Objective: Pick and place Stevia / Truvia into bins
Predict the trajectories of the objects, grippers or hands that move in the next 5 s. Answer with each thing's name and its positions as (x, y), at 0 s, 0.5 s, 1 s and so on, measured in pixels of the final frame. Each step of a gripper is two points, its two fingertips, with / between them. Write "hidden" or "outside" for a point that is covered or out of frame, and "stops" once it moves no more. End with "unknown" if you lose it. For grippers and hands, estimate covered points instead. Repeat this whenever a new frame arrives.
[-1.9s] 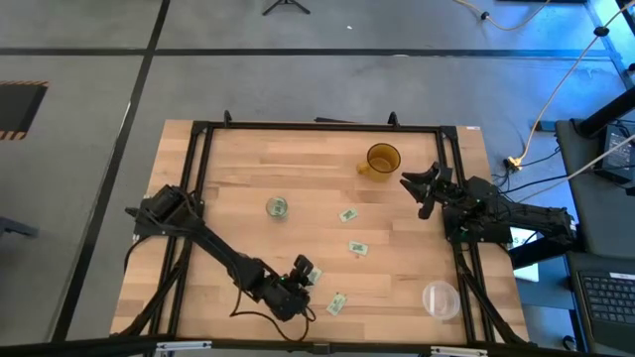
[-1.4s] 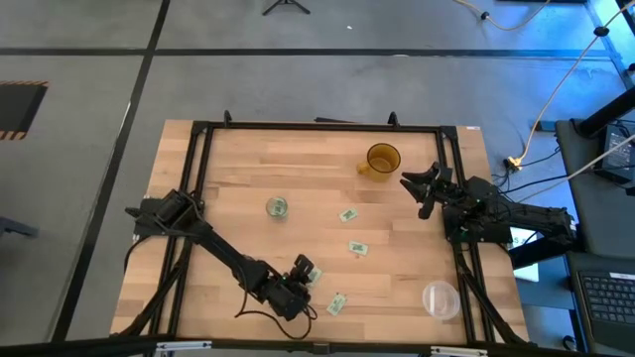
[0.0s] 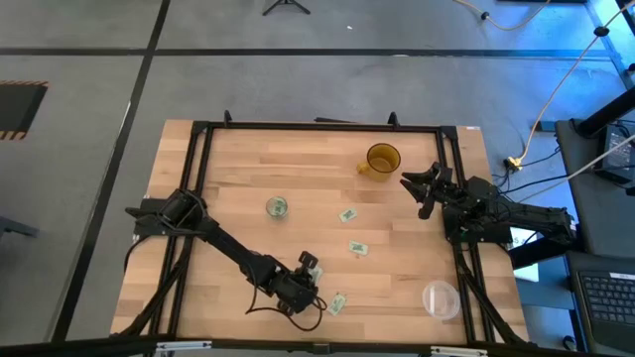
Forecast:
green and white sweetener packet: (314, 275) (304, 263) hidden hidden (279, 205) (277, 207) (278, 207) (278, 207) (278, 207) hidden (278, 207)
robot's left gripper: (311, 282)/(311, 283) (304, 271)/(304, 271) (303, 248)/(303, 249) (282, 215)/(282, 215) (279, 208)/(279, 208) (279, 206)/(279, 206) (276, 205)/(276, 205) (276, 200)/(275, 204) (287, 191)/(287, 196) (310, 221)/(308, 227) (321, 252)/(320, 258)
robot's right gripper: (400, 181)/(402, 175) (400, 181)/(402, 175) (400, 181)/(402, 174) (400, 181)/(402, 175) (400, 181)/(402, 175) (400, 181)/(402, 175) (400, 180)/(402, 174) (400, 180)/(402, 174) (400, 181)/(402, 174) (400, 181)/(402, 174) (402, 199)/(401, 190)

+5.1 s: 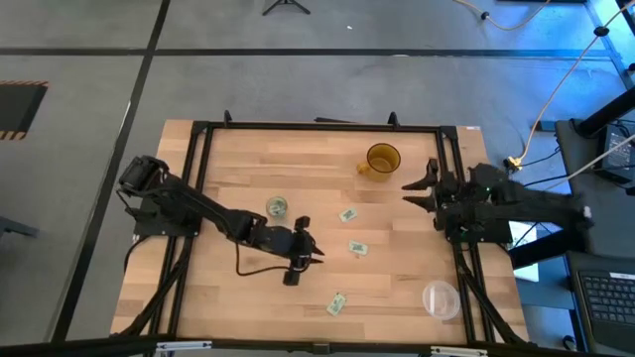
robot's left gripper: (325, 255)/(324, 261) (327, 271)/(326, 277) (320, 296)/(320, 296) (332, 307)/(332, 307) (334, 305)/(334, 305) (334, 311)/(334, 311) (334, 309)/(334, 309) (334, 311)/(334, 311) (333, 310)/(333, 310) (335, 307)/(335, 307) (340, 296)/(340, 296)
robot's right gripper: (402, 199)/(401, 190) (373, 241)/(369, 232) (353, 290)/(352, 280) (351, 298)/(352, 290) (352, 295)/(355, 287) (351, 293)/(356, 286) (348, 295)/(352, 288) (349, 296)/(354, 289) (345, 299)/(350, 294) (351, 296)/(356, 292) (352, 294)/(357, 290)

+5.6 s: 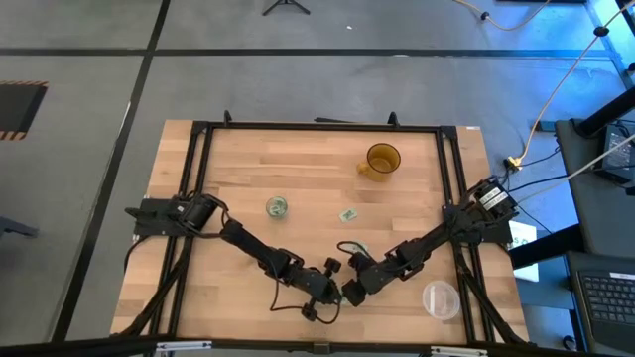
green and white sweetener packet: (339, 301) (339, 301) (339, 301) (336, 277) (333, 253) (329, 228) (324, 220) (321, 220) stops
robot's left gripper: (340, 296)/(340, 296) (339, 297)/(339, 297) (338, 298)/(338, 299) (339, 295)/(338, 297) (333, 263)/(331, 268) (310, 237)/(310, 242) (308, 221)/(308, 228) (312, 208)/(314, 219) (317, 214)/(318, 224) (320, 212)/(321, 221) (321, 212)/(321, 215)
robot's right gripper: (343, 293)/(347, 290) (342, 295)/(347, 291) (344, 295)/(348, 292) (346, 294)/(347, 294) (335, 278)/(335, 277) (331, 229)/(331, 229) (327, 221)/(327, 221) (324, 221)/(324, 220) (319, 223)/(319, 222) stops

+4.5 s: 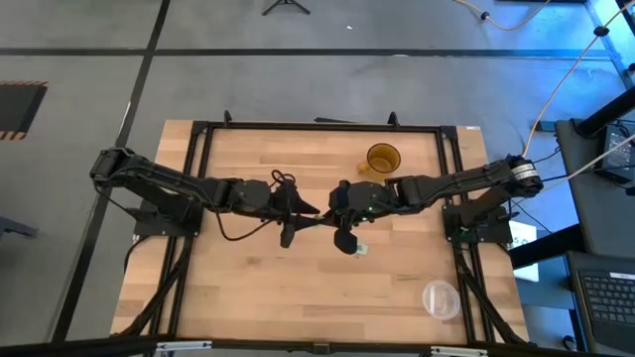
green and white sweetener packet: (316, 221) (316, 220) (305, 207) (293, 194) (283, 189) (276, 195) (275, 199) (278, 203) stops
robot's left gripper: (320, 212)/(321, 221) (321, 212)/(321, 215) (320, 215)/(320, 216) (307, 198)/(307, 198) (283, 182)/(283, 182) (277, 189)/(277, 189) (281, 192)/(281, 192) (284, 197)/(284, 197) (284, 201)/(284, 201) stops
robot's right gripper: (319, 222)/(319, 222) (319, 222)/(319, 222) (318, 224)/(318, 223) (329, 229)/(330, 218) (331, 228)/(332, 218) (328, 218)/(331, 208) (327, 209)/(331, 200) stops

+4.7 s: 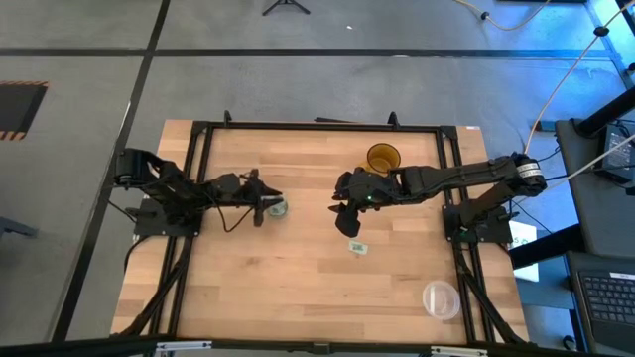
robot's left gripper: (284, 195)/(285, 200) (285, 196)/(286, 203) (284, 188)/(285, 196) (301, 203)/(299, 212) (320, 228)/(318, 236) (340, 245)/(339, 248) (355, 251)/(355, 251) stops
robot's right gripper: (330, 209)/(333, 199) (333, 210)/(336, 200) (334, 210)/(337, 201) (350, 228)/(351, 219) (366, 242)/(371, 235) (374, 242)/(381, 236) (378, 239)/(384, 233) (369, 239)/(375, 233) (368, 243)/(374, 237) (366, 249)/(372, 244) (365, 253)/(370, 250)

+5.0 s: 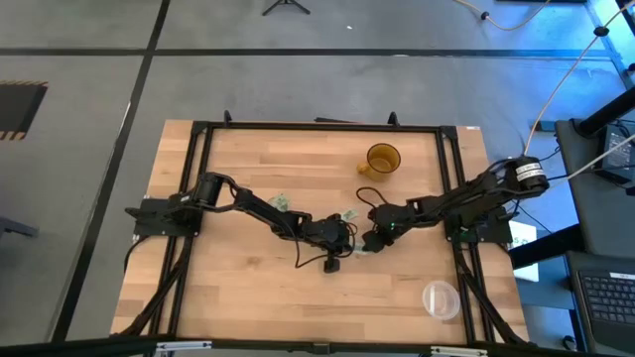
green and white sweetener packet: (359, 248) (358, 248) (357, 248) (350, 235) (339, 219) (338, 222) (333, 229) (333, 231) (328, 231) (303, 222) (279, 208)
robot's left gripper: (351, 251)/(351, 251) (351, 251)/(351, 251) (352, 251)/(352, 253) (340, 216)/(340, 225) (329, 228)/(328, 238) (318, 234)/(318, 243) (327, 229)/(327, 239) (329, 231)/(329, 234) (329, 235)/(329, 235) (292, 223)/(292, 224) (269, 204)/(269, 204)
robot's right gripper: (365, 253)/(370, 250) (366, 252)/(369, 251) (365, 249)/(365, 249) (357, 240)/(357, 240) (347, 224)/(347, 224) (348, 227)/(348, 227) (341, 231)/(341, 231) (344, 233)/(344, 233) (344, 233)/(344, 232) (360, 237)/(361, 228) (358, 236)/(359, 227)

